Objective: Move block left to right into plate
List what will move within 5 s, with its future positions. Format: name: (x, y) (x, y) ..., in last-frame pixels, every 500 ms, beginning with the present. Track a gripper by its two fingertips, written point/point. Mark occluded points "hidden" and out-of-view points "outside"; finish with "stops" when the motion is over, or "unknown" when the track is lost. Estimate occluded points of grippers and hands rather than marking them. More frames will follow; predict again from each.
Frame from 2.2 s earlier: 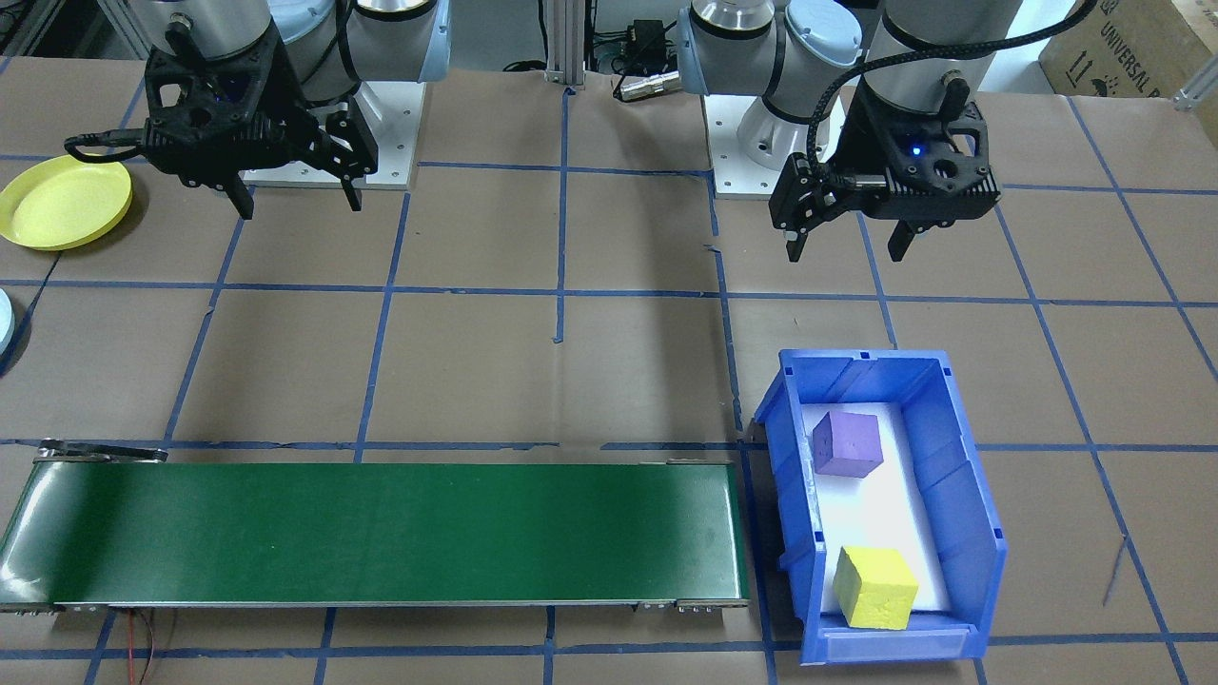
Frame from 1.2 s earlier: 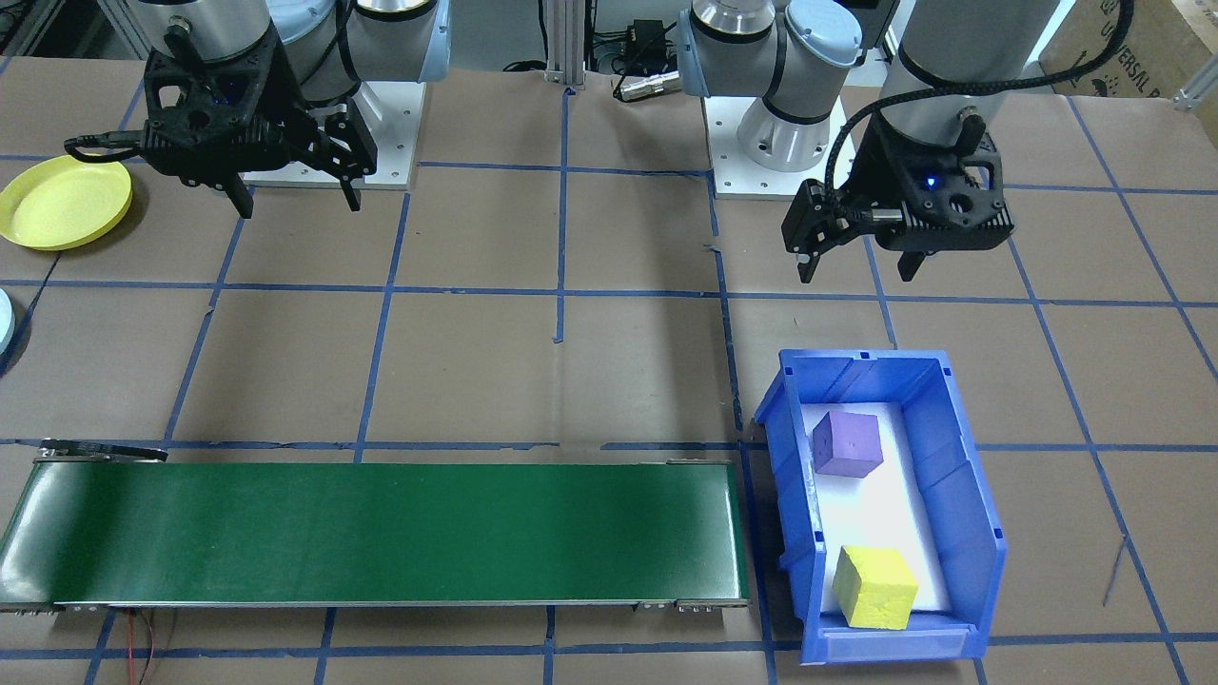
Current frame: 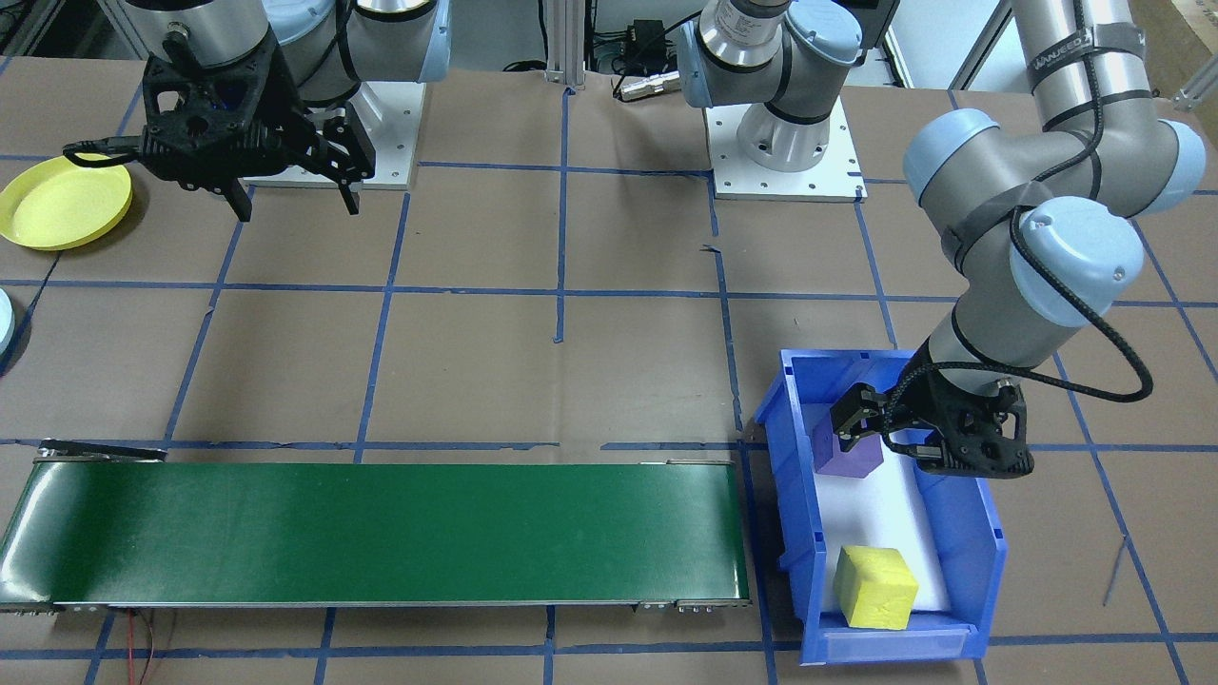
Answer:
purple block: (847, 443) (847, 443) (845, 444) (839, 445) (839, 438) (841, 426) (827, 427) (739, 483) (675, 513) (633, 519) (599, 522)
yellow block: (875, 586) (875, 586) (874, 579) (868, 557) stops
left gripper: (246, 221)/(354, 213) (246, 222)/(354, 214) (246, 222)/(355, 215) (249, 221)/(357, 213) (248, 221)/(356, 214) (247, 222)/(354, 214) (241, 225)/(348, 218) (216, 236)/(324, 233) (177, 269)/(288, 262) (125, 322)/(242, 305) (69, 403)/(199, 373)
right gripper: (843, 447)/(933, 466) (826, 439)/(904, 463) (814, 434)/(882, 460) (813, 434)/(874, 459) (817, 424)/(878, 445) (824, 408)/(887, 424) (814, 407)/(878, 418) (724, 466)/(785, 477) (722, 491)/(792, 504) (800, 484)/(892, 499) (861, 506)/(958, 519)

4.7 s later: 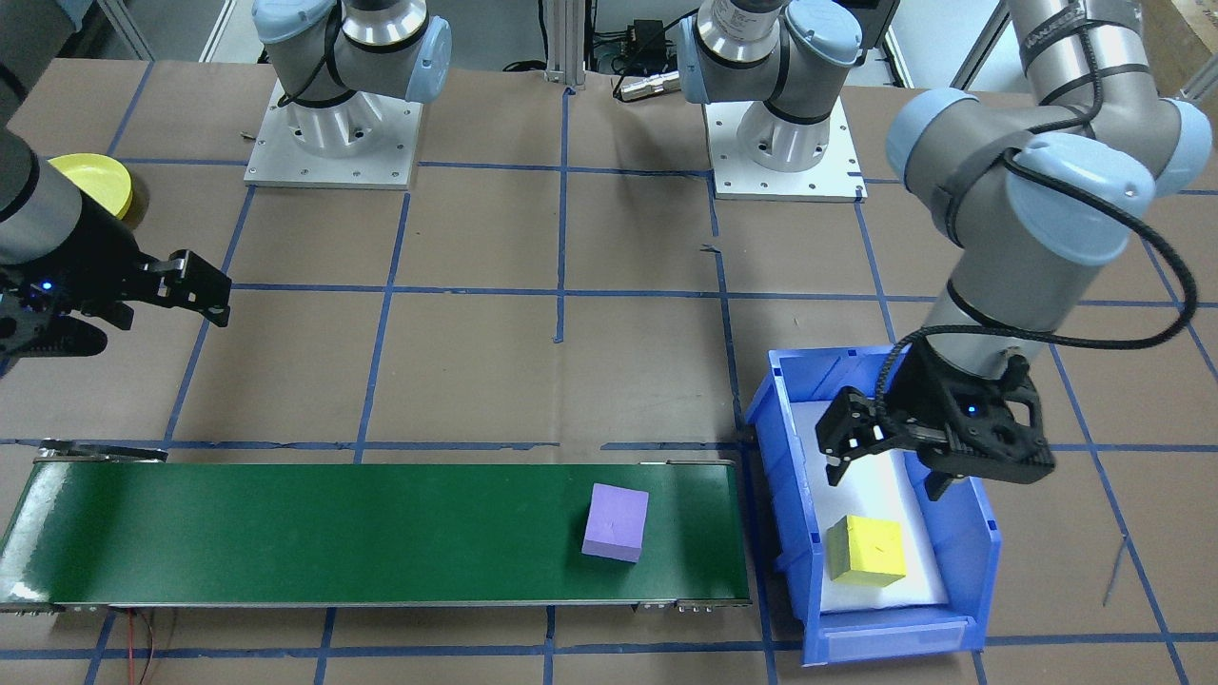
purple block: (615, 521) (587, 523) (554, 522) (522, 522) (491, 523) (461, 523) (432, 523) (402, 523) (372, 523) (342, 523) (313, 523)
yellow block: (866, 550) (866, 550) (866, 550) (871, 552) (878, 554) (866, 542) (824, 525) (707, 531) (590, 538) (558, 541) (529, 543)
left gripper: (103, 344)/(223, 323) (44, 446)/(181, 409) (63, 504)/(197, 465) (63, 525)/(207, 488) (56, 537)/(214, 503) (53, 542)/(217, 510) (53, 543)/(218, 511) (53, 545)/(221, 514) (53, 548)/(224, 517) (86, 553)/(254, 522) (121, 558)/(285, 527)
right gripper: (834, 481)/(934, 497) (882, 524)/(976, 536) (868, 557)/(946, 566) (861, 560)/(932, 570) (858, 556)/(924, 567) (842, 536)/(909, 545) (811, 508)/(883, 516) (747, 499)/(831, 520) (684, 489)/(778, 523) (756, 411)/(857, 437) (834, 330)/(940, 348)

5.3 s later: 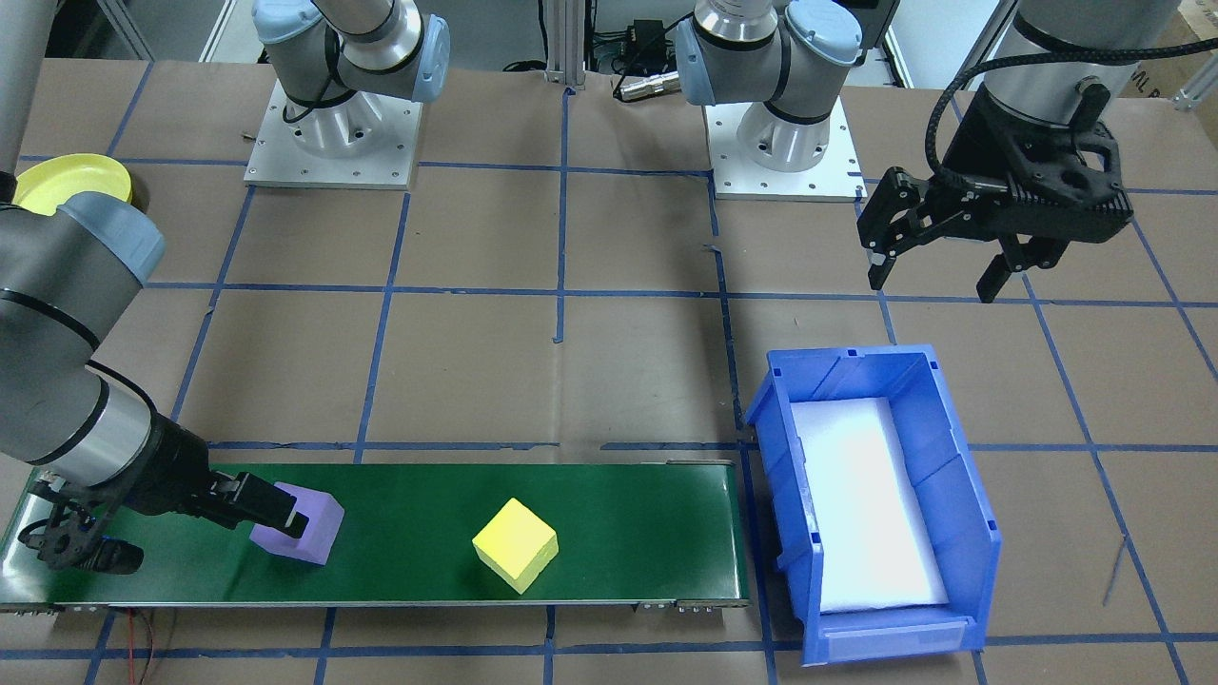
purple block: (297, 523) (266, 522) (235, 520) (187, 511) (133, 500) hidden hidden hidden hidden hidden hidden
yellow block: (514, 544) (487, 544) (461, 544) (437, 544) (413, 544) (382, 544) (343, 544) (305, 544) (276, 544) (249, 544) (218, 545)
left gripper: (139, 561)/(301, 529) (133, 565)/(281, 531) (127, 568)/(261, 532) (95, 553)/(218, 521) (57, 532)/(168, 505) outside outside outside outside (0, 438)/(78, 415) (20, 467)/(102, 450)
right gripper: (875, 287)/(984, 301) (876, 286)/(985, 298) (877, 284)/(986, 296) (877, 284)/(985, 296) (876, 284)/(983, 296) (865, 280)/(970, 291) (846, 275)/(949, 280) (828, 269)/(927, 269) (818, 268)/(916, 265) (810, 268)/(908, 263) (807, 268)/(904, 263)

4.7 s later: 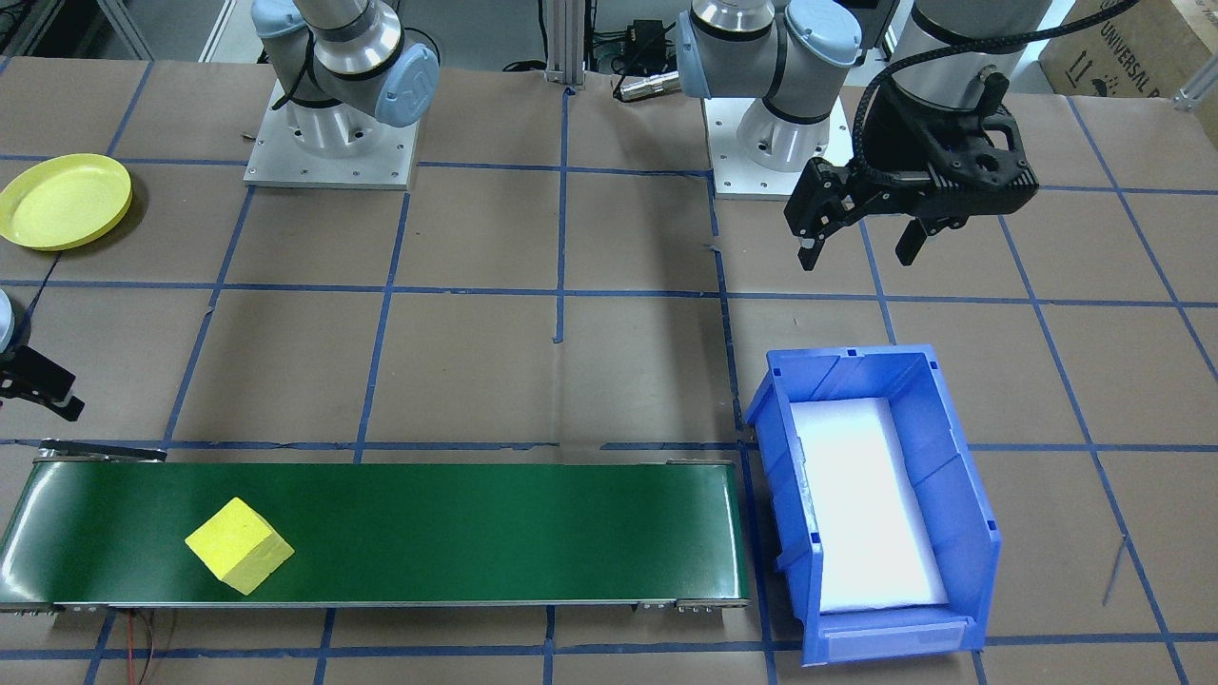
yellow block: (238, 544) (204, 546) (169, 549) (135, 536) (102, 509) (70, 393) (38, 262) (35, 204) (47, 194) (57, 186) (59, 185)
left gripper: (0, 438)/(78, 415) (34, 488)/(120, 476) (69, 538)/(162, 537) (71, 546)/(166, 547) (42, 512)/(134, 508) (24, 397)/(99, 391) (6, 269)/(63, 260) (0, 214)/(60, 198) (0, 212)/(66, 191) (0, 218)/(60, 195) (0, 246)/(93, 237)

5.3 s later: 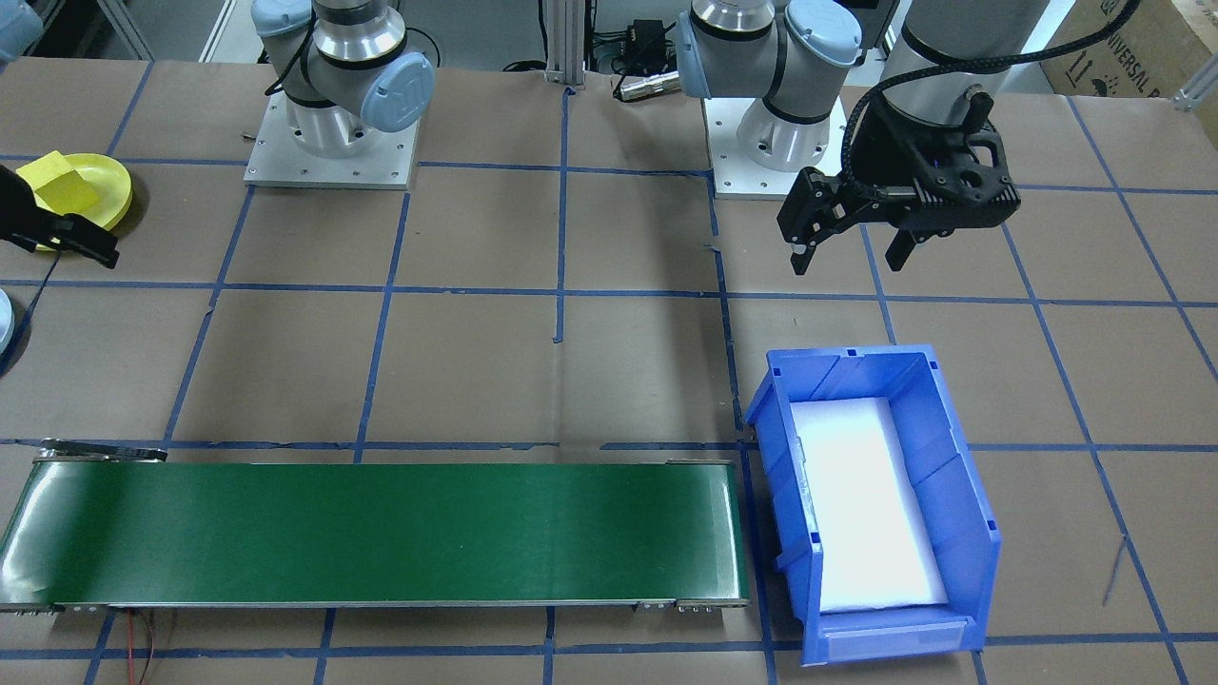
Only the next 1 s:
left gripper: (0, 263)/(114, 263) (81, 268)/(197, 256) (183, 196)/(295, 191)

